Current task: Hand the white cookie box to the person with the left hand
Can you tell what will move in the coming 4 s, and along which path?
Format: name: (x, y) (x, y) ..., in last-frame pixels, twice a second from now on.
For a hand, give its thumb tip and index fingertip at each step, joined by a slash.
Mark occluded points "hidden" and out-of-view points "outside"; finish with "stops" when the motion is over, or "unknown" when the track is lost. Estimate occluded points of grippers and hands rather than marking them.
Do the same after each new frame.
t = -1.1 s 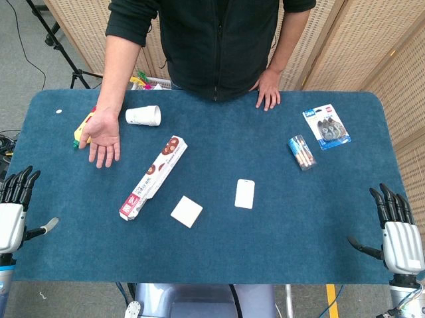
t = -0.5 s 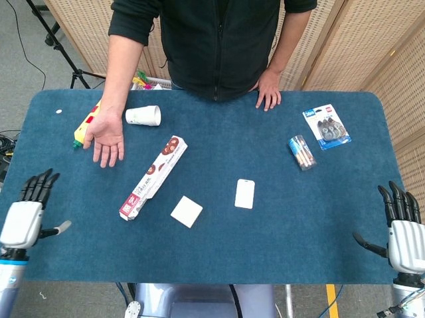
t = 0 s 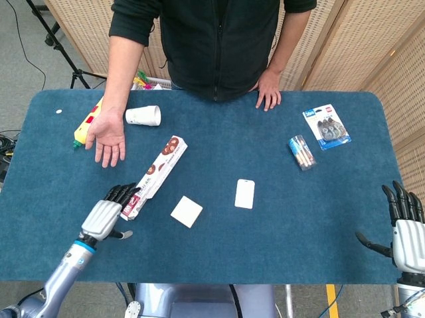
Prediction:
long white cookie box: (153, 178) (153, 178) (153, 178) (155, 178) (153, 178) (129, 174) (95, 153) (91, 146) (92, 147)
left robot hand: (132, 233)/(140, 188) (150, 213)/(147, 170) (161, 197)/(148, 160) (159, 191)/(149, 163) (151, 190)/(152, 169) (127, 187)/(137, 163) (96, 165)/(103, 137) (89, 160)/(86, 114) (70, 174)/(58, 119)
right robot hand: (356, 233)/(383, 185) (355, 233)/(381, 186) (356, 233)/(382, 186) (355, 233)/(382, 186) (353, 234)/(379, 186) (351, 235)/(375, 187) stops
human hand on the left: (87, 148)/(97, 162) (87, 148)/(97, 161) (86, 147)/(96, 161) (86, 147)/(96, 160) (87, 148)/(97, 161) (89, 149)/(98, 164) (85, 146)/(94, 164) (81, 140)/(91, 159) (80, 142)/(92, 160)

